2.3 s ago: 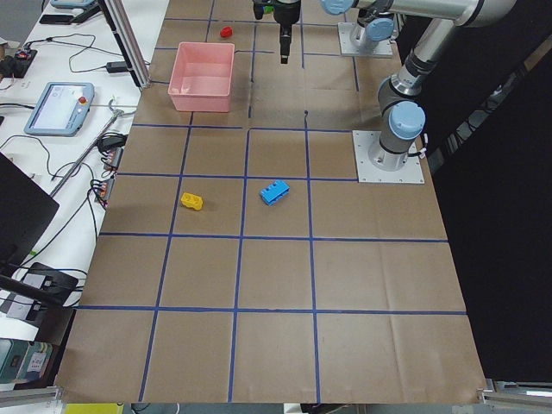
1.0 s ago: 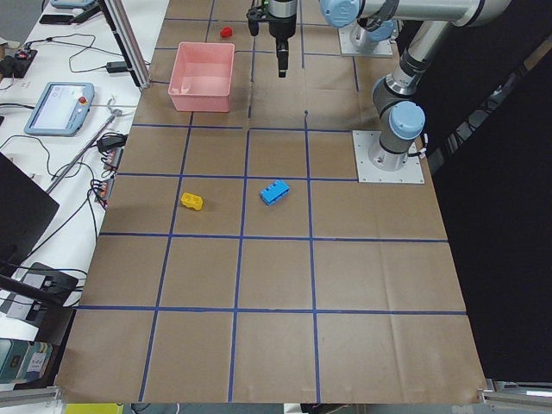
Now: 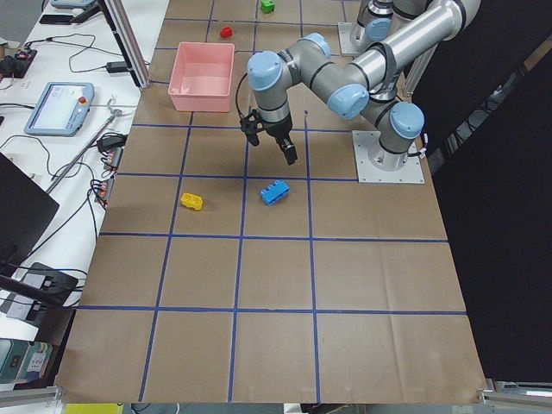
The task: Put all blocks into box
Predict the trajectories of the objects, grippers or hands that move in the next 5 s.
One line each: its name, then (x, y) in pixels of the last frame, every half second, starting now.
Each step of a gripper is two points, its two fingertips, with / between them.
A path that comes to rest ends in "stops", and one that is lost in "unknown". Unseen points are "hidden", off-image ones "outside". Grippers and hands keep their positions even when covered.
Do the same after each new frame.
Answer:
blue block: (274, 191) (274, 191) (274, 191) (274, 192) (275, 194) (275, 196) (268, 186) (252, 155) (235, 124) (222, 103) (217, 100)
robot's left gripper: (291, 164)/(280, 144) (285, 185)/(275, 166) (277, 195)/(268, 177) (277, 203)/(269, 186) (278, 204)/(270, 187) (277, 202)/(271, 189) (272, 194)/(271, 191) (264, 181)/(263, 178) (244, 139)/(244, 136) (221, 96)/(221, 93) (214, 82)/(214, 80)
robot's right gripper: outside outside outside outside outside (269, 5)/outside (271, 8)/outside (273, 10)/(266, 3) (271, 9)/(266, 4) outside outside

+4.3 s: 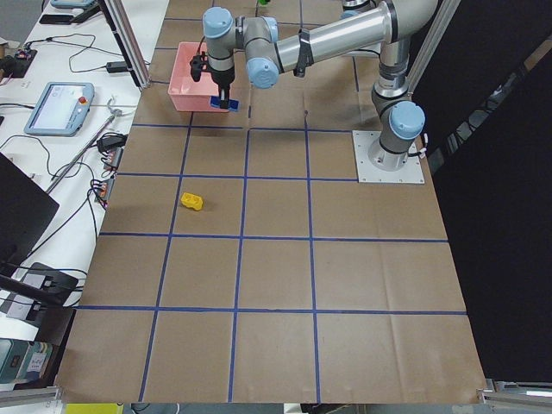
blue block: (224, 103) (219, 101) (213, 98) (210, 96) (210, 96) (210, 96) (210, 96) (210, 96) (210, 96) (210, 96) hidden
yellow block: (191, 201) (191, 201) (191, 201) (191, 201) (191, 201) (191, 201) (191, 201) (191, 201) (192, 201) (192, 202) (193, 183)
green block: (264, 1) hidden hidden hidden hidden hidden (221, 46) (222, 60) (223, 74) stops
robot's left gripper: (227, 108)/(227, 105) (216, 84)/(216, 81) (209, 82)/(210, 80) (209, 86)/(212, 80) (204, 97)/(208, 83) (216, 146)/(217, 128) (217, 191)/(223, 173) (202, 209)/(211, 190) (193, 208)/(203, 190) (189, 212)/(198, 196) (192, 207)/(196, 200)
robot's right gripper: (268, 3)/outside outside outside outside outside (234, 13)/(236, 5) (221, 46)/(223, 37) (221, 58)/(223, 45) (223, 48)/(225, 35) (228, 20)/(228, 9) (227, 22)/(223, 13)

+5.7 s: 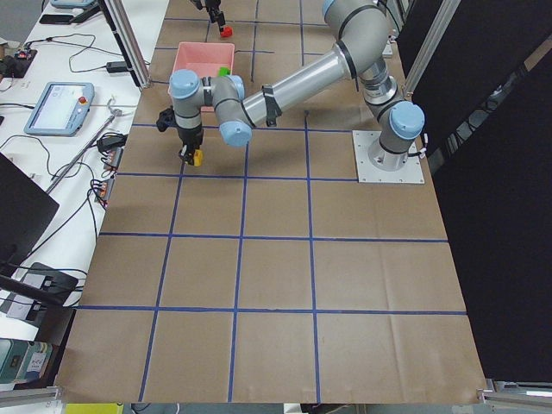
yellow block: (194, 157) (198, 130) (202, 102) (203, 83) (198, 82) stops
red block: (226, 32) hidden hidden hidden hidden (219, 23) (216, 24) (217, 45) (215, 66) (206, 64) (203, 64)
robot's left gripper: (193, 162)/(197, 155) (198, 102)/(202, 97) (204, 82)/(209, 78) (204, 79)/(215, 71) (216, 74)/(229, 64) (241, 71)/(249, 58) (257, 66)/(262, 52) (261, 70)/(265, 55) stops
robot's right gripper: (223, 34)/(215, 25) (229, 40)/(221, 31) (228, 39)/(222, 33) (225, 39)/(220, 33) (224, 37)/(222, 35) (217, 24)/(216, 20) (210, 21)/(210, 17) (212, 49)/(213, 45) (211, 57)/(214, 47) (221, 34)/(224, 21) (247, 2)/outside

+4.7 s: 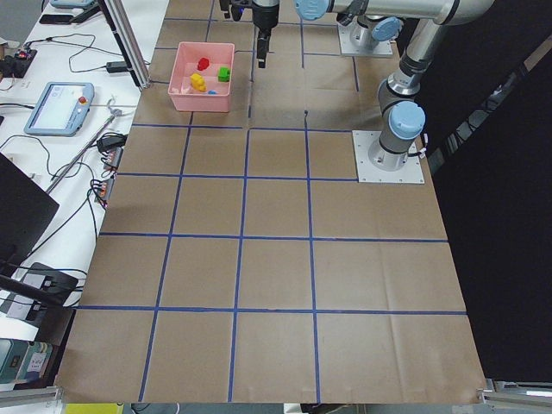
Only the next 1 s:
robot's right gripper: (229, 20)/(231, 8) outside outside

